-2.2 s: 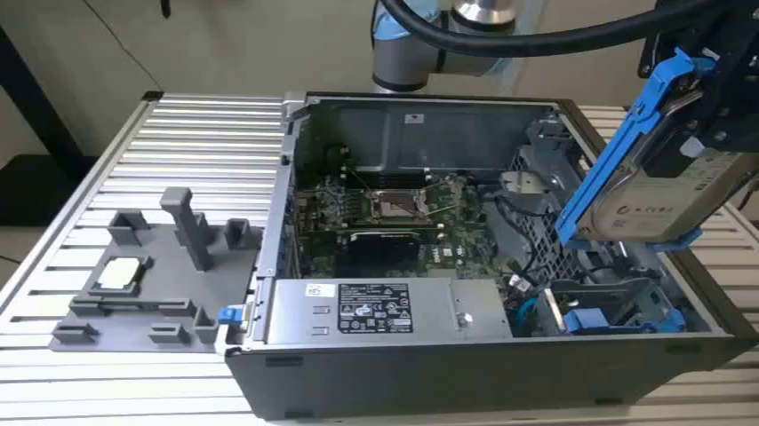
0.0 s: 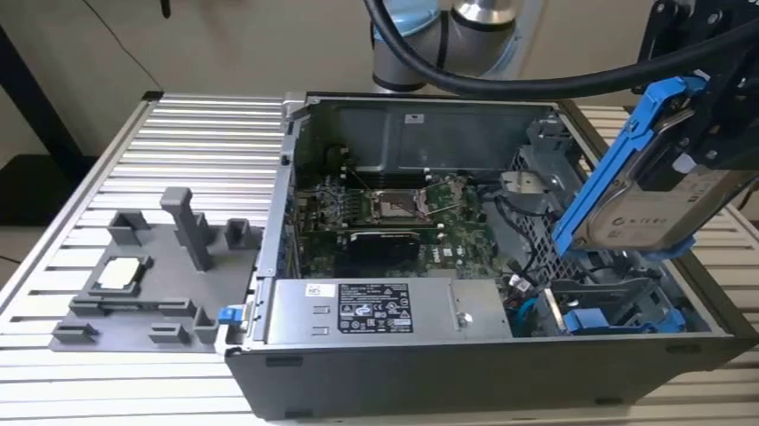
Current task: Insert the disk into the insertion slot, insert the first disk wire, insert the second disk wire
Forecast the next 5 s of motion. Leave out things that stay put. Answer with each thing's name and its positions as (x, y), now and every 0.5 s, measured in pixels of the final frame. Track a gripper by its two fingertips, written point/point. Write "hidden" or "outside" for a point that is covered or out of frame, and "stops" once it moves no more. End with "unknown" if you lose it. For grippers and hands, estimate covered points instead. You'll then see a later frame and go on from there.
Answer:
hard disk in blue caddy: (672, 175) (671, 182) (673, 189) (674, 194) (675, 197) (674, 202) (673, 208) (672, 214) (671, 220) (669, 225) (667, 230)
gripper: (636, 165)/(653, 186) (635, 172)/(653, 193) (637, 179)/(655, 201) (641, 186)/(660, 208) (642, 189)/(660, 211) (640, 191)/(658, 214) (637, 199)/(655, 221) (637, 205)/(655, 227) (637, 209)/(655, 231) (637, 213)/(655, 236) (636, 219)/(653, 241)

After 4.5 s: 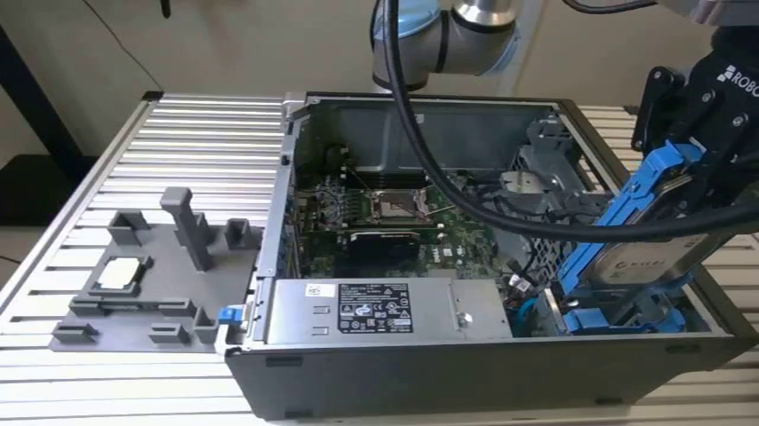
hard disk in blue caddy: (669, 225) (667, 230) (665, 234) (662, 238) (660, 241) (660, 244) (657, 249) (653, 254) (647, 260) (643, 266) (640, 272)
gripper: (637, 213)/(655, 236) (636, 219)/(653, 241) (633, 221)/(649, 243) (631, 224)/(647, 246) (631, 227)/(646, 249) (630, 231)/(645, 253) (628, 234)/(643, 256) (625, 239)/(639, 261) (620, 245)/(634, 267) (615, 252)/(628, 273) (610, 257)/(623, 279)

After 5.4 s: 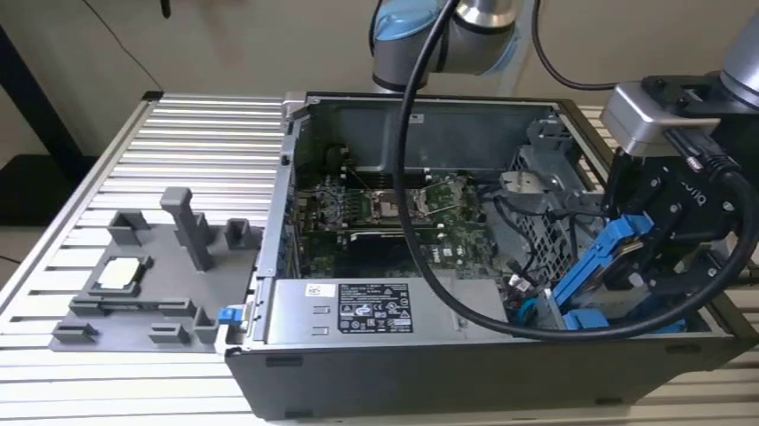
hard disk in blue caddy: (637, 276) (636, 277) (636, 278) (636, 282) (636, 282) (634, 282) (630, 283) (627, 283) (618, 290) (596, 314) (596, 314)
gripper: (606, 262)/(619, 284) (605, 263)/(618, 285) (605, 263)/(618, 285) (603, 259)/(620, 289) (604, 261)/(619, 287) (605, 263)/(617, 284) (602, 261)/(614, 281) (598, 258)/(609, 278) (597, 257)/(610, 280) (603, 246)/(619, 273) (614, 232)/(631, 260)

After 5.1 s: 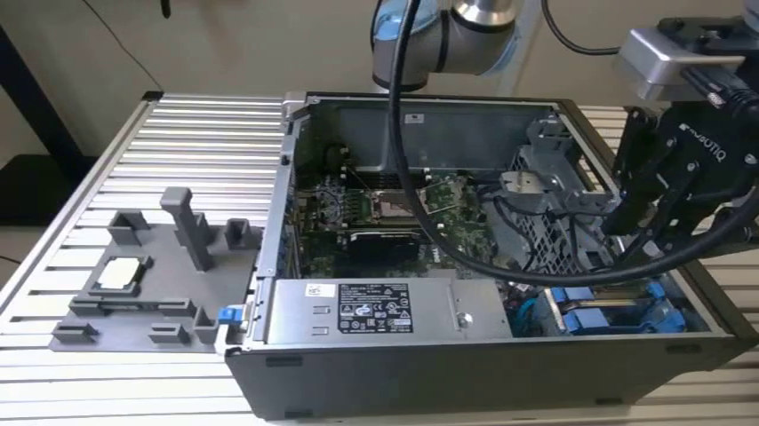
gripper: (615, 231)/(632, 259) (626, 226)/(643, 254) (632, 222)/(650, 249) (636, 221)/(655, 249) (641, 219)/(661, 247) (641, 216)/(660, 244) (643, 217)/(662, 244) (645, 215)/(665, 243) (646, 215)/(666, 242) (645, 212)/(664, 240) (644, 207)/(662, 234)

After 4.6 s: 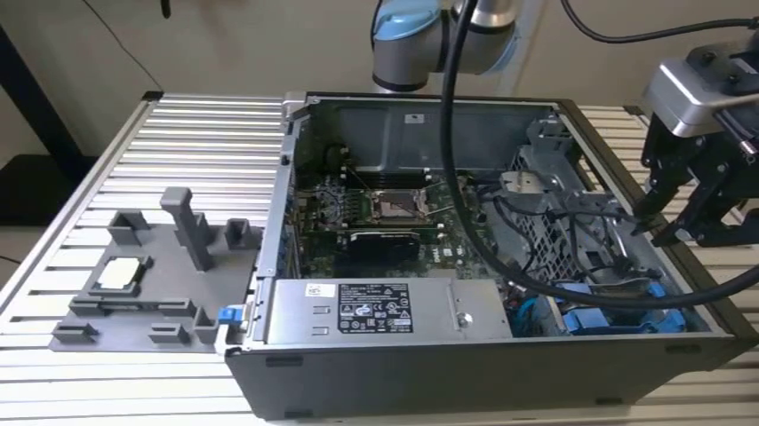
gripper: (644, 211)/(663, 238) (643, 207)/(661, 235) (638, 208)/(655, 235) (638, 208)/(655, 236) (638, 209)/(655, 235) (643, 218)/(648, 226) (643, 218)/(648, 226) (643, 218)/(648, 227) (644, 225)/(650, 233) (642, 232)/(648, 240) (640, 238)/(646, 246)

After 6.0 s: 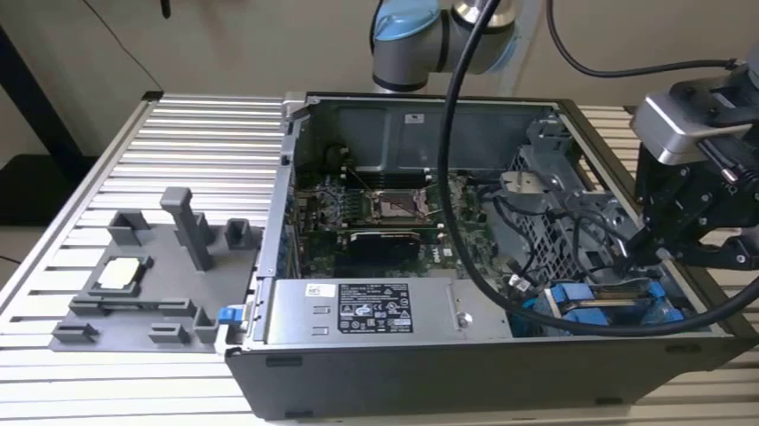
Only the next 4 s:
gripper: (640, 249)/(645, 257) (636, 253)/(642, 261) (634, 257)/(640, 265) (632, 262)/(637, 270) (629, 268)/(634, 276) (629, 273)/(635, 281) stops

